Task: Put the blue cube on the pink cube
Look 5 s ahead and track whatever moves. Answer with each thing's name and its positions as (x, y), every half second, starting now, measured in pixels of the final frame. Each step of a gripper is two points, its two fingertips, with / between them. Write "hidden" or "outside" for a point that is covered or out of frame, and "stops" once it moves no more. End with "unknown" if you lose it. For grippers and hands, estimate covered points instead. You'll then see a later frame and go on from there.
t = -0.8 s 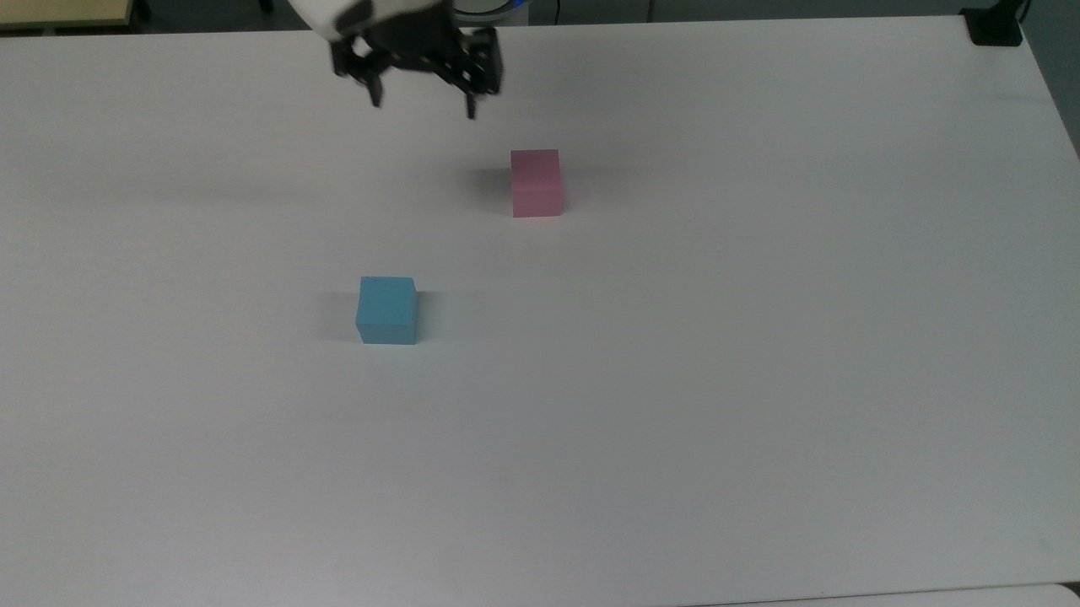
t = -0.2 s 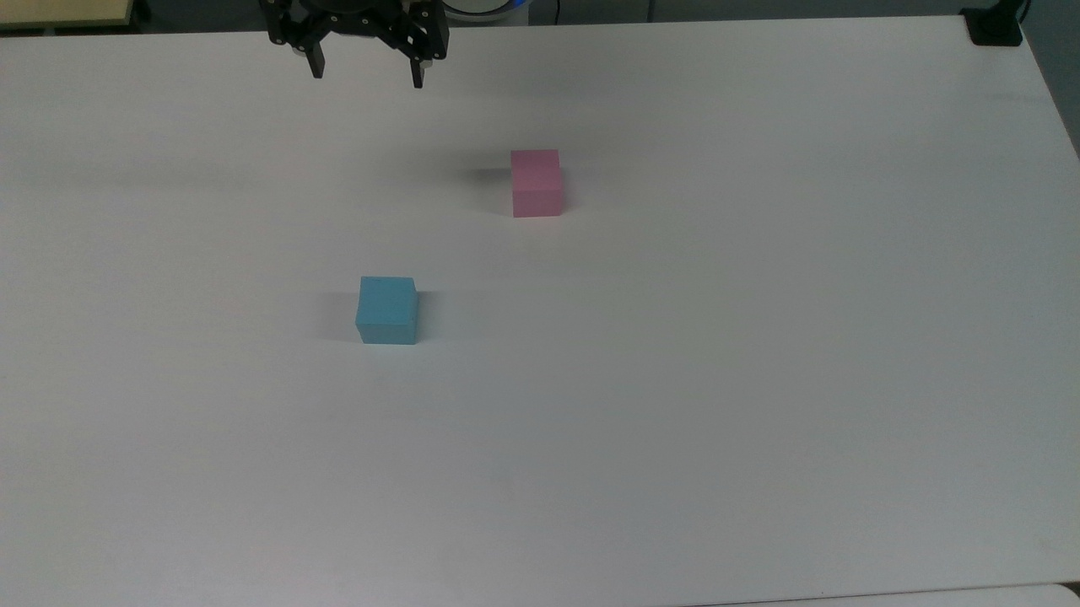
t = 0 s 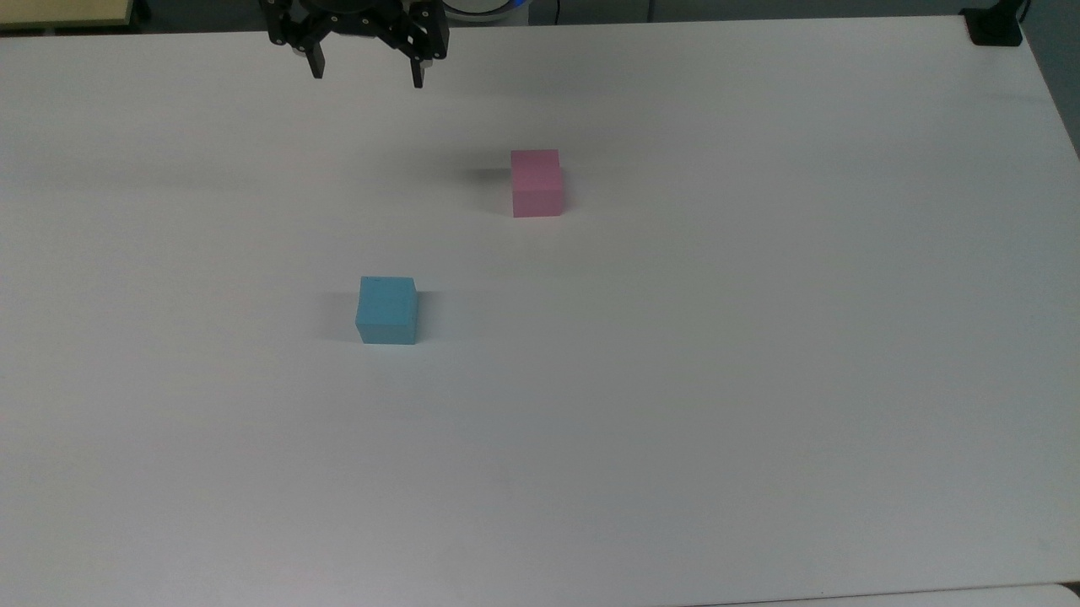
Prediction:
blue cube: (386, 310) (386, 310) (386, 310) (386, 310) (386, 310) (386, 310) (386, 310) (386, 310) (386, 310) (402, 263) (448, 181)
gripper: (325, 74)/(415, 82) (325, 76)/(415, 83) (313, 73)/(403, 81) (311, 77)/(400, 86) (310, 76)/(400, 85) (280, 75)/(371, 87) (266, 157)/(354, 172) (310, 246)/(390, 256) (346, 302)/(421, 307) (366, 306)/(412, 309) (424, 174)/(474, 171)

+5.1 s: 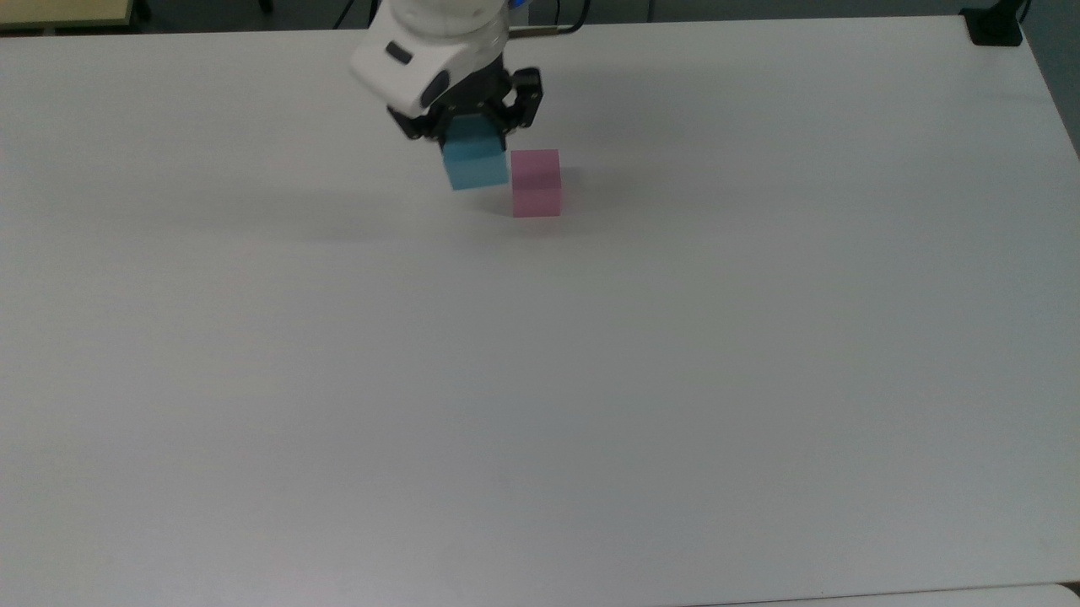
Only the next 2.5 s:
blue cube: (474, 152) (535, 126) (533, 157) stops
gripper: (448, 150)/(498, 144) (510, 126)/(554, 119) (509, 162)/(552, 159) (510, 163)/(553, 164) (502, 157)/(561, 161) (421, 100)/(504, 102)

